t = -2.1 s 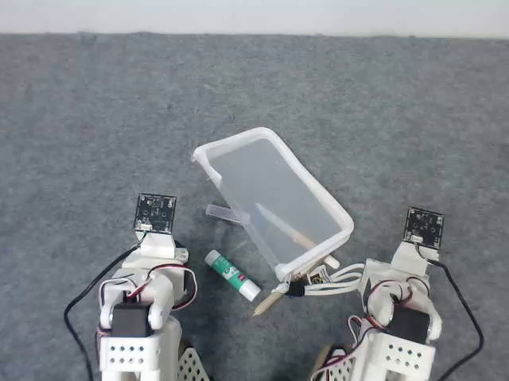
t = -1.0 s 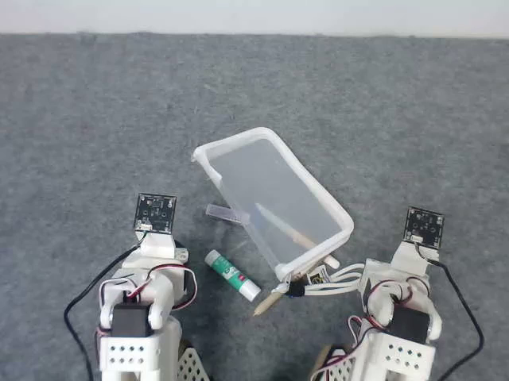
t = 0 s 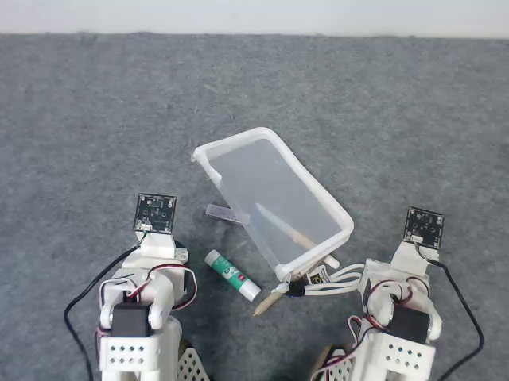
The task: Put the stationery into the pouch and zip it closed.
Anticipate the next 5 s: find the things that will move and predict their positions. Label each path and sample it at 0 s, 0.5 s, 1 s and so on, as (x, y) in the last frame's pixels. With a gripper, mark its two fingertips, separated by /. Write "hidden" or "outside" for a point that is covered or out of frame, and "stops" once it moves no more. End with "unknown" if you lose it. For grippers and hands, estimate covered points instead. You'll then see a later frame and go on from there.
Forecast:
white mesh zipper pouch: (273, 202) (273, 202) (273, 202) (273, 202) (273, 202) (272, 201) (269, 193) (265, 183) stops
left gripper: (161, 240)/(171, 240) (161, 240)/(171, 240) (155, 231)/(164, 231) (143, 214)/(151, 214) (141, 211)/(149, 211) (140, 211)/(148, 211) (140, 211)/(148, 211) (138, 211)/(152, 210) (130, 210)/(170, 204) (128, 210)/(173, 202) (131, 210)/(176, 203)
right gripper: (387, 263)/(396, 264) (387, 263)/(396, 264) (380, 252)/(389, 251) (369, 233)/(378, 230) (323, 237)/(335, 229) (300, 260)/(320, 247) (283, 268)/(308, 250) (276, 269)/(301, 249) (273, 277)/(297, 255) (274, 283)/(293, 264) (274, 280)/(285, 268)

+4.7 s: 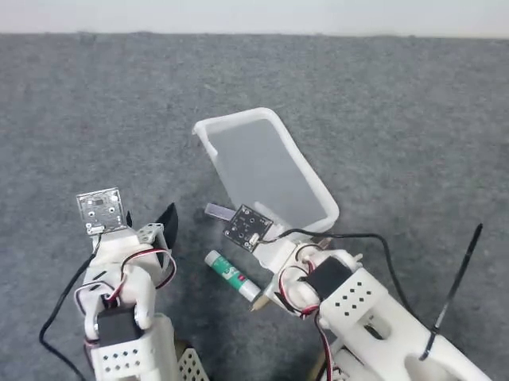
white mesh zipper pouch: (265, 183) (265, 184) (264, 176) (261, 161) (257, 158) (254, 159) (253, 160) (251, 162) (251, 161) (251, 163) (236, 167)
left gripper: (129, 210)/(173, 202) (133, 210)/(178, 203) (135, 211)/(180, 205) (135, 212)/(180, 206) (132, 201)/(188, 198) (138, 192)/(207, 192) (154, 188)/(230, 192) (156, 186)/(231, 191) (161, 192)/(234, 196) (161, 193)/(232, 196) (167, 190)/(190, 190)
right gripper: (276, 284)/(292, 268) (272, 277)/(281, 269) (266, 251)/(274, 245) (256, 208)/(264, 203) (246, 192)/(254, 187) (240, 186)/(248, 181) (236, 190)/(244, 185) (233, 193)/(241, 188) (234, 191)/(242, 187) (232, 196)/(240, 191) (231, 206)/(239, 201)

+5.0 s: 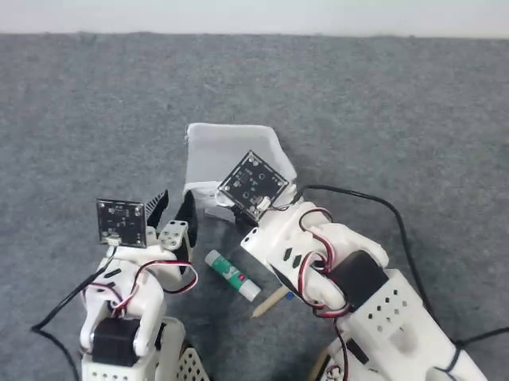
white mesh zipper pouch: (236, 167) (208, 165) (209, 164) (222, 172) (221, 176) (211, 176) (200, 175) (188, 174) (164, 174) (154, 175) (154, 175)
left gripper: (167, 190)/(190, 190) (150, 190)/(157, 190) (147, 189)/(157, 189) (144, 188)/(181, 191) (154, 189)/(182, 195) (151, 188)/(172, 193) (145, 187)/(159, 190) (138, 186)/(147, 187) (117, 189)/(126, 188) (108, 190)/(117, 189) (108, 190)/(117, 189)
right gripper: (231, 206)/(239, 201) (255, 193)/(263, 187) (272, 182)/(280, 177) (273, 193)/(282, 187) (265, 199)/(275, 192) (268, 202)/(283, 192) (274, 204)/(295, 190) (280, 206)/(308, 189) (267, 214)/(300, 195) (258, 216)/(292, 197) (256, 220)/(286, 202)

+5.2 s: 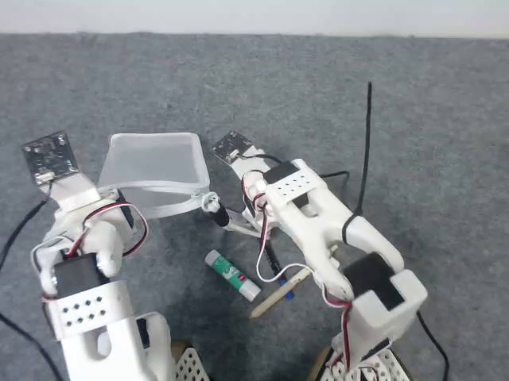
white mesh zipper pouch: (154, 175) (154, 175) (167, 173) (200, 167) (213, 168) (212, 167) (200, 164) (198, 170) (190, 168) stops
pastel blue and pink pen: (296, 237) (296, 239) (298, 239) (302, 236) (307, 225) (310, 211) (309, 187) (289, 160) (260, 149) (217, 163) (200, 176)
beige pen: (293, 283) (303, 300) (307, 306) stops
left gripper: (108, 190)/(117, 189) (108, 190)/(116, 189) (116, 183)/(126, 183) (139, 166)/(150, 170) (149, 158)/(159, 163) (148, 156)/(158, 158) (137, 156)/(147, 157) (139, 160)/(148, 161) (131, 162)/(141, 162) stops
right gripper: (256, 223)/(284, 206) (263, 220)/(279, 209) (269, 214)/(279, 207) (277, 205)/(287, 199) (291, 193)/(303, 189) (299, 176)/(311, 173) (300, 149)/(314, 148) (284, 126)/(301, 124) (253, 128)/(276, 122) (210, 153)/(235, 142) (190, 168)/(210, 155)

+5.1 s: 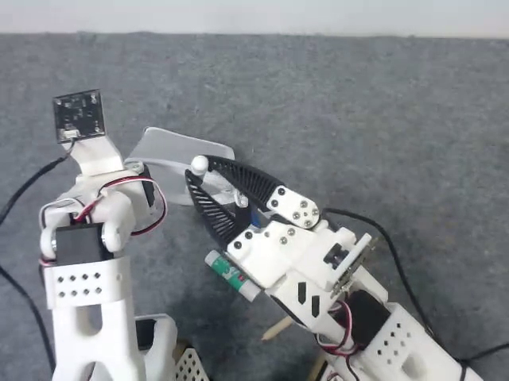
white mesh zipper pouch: (188, 167) (188, 168) (187, 165) (188, 166) (191, 170) (186, 172) (172, 172) (152, 172) (135, 170) stops
pastel blue and pink pen: (198, 178) (198, 171) (205, 163) (211, 160) (196, 175) (189, 179) hidden hidden hidden hidden hidden
left gripper: (130, 162)/(140, 163) (130, 162)/(140, 163) (133, 163)/(143, 164) (137, 169)/(147, 171) (136, 169)/(146, 171) (132, 169)/(141, 171) (118, 171)/(128, 172) (98, 174)/(107, 174) (82, 177)/(92, 175) stops
right gripper: (188, 170)/(206, 157) (189, 159)/(207, 149) (202, 153)/(222, 144) (213, 147)/(234, 137) (212, 155)/(234, 134) (217, 162)/(244, 138) (239, 169)/(267, 147) (251, 195)/(279, 175) (248, 214)/(277, 194) (248, 222)/(275, 203) (249, 223)/(273, 207)

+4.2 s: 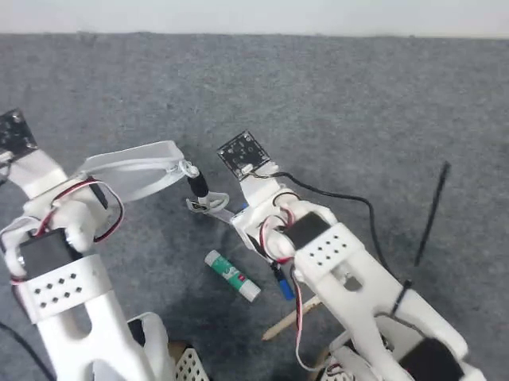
white mesh zipper pouch: (133, 170) (133, 170) (133, 170) (133, 170) (133, 170) (138, 168) (144, 165) stops
blue and black marker: (267, 252) (269, 252) (271, 251) (273, 251) (282, 258) (286, 258) (287, 250) (284, 236) (262, 214) (225, 184) (191, 153)
left gripper: (80, 177)/(90, 175) (80, 177)/(90, 175) (80, 177)/(90, 175) (80, 177)/(90, 175) (80, 177)/(90, 175) (87, 175)/(96, 173) (94, 172)/(104, 171) stops
right gripper: (247, 221)/(275, 201) (248, 223)/(274, 205) (250, 224)/(273, 209) (251, 225)/(272, 213) (254, 224)/(266, 217) (257, 221)/(269, 214) (260, 214)/(273, 207) (259, 201)/(272, 194) (237, 181)/(252, 171) (202, 157)/(219, 146) (174, 136)/(191, 122)

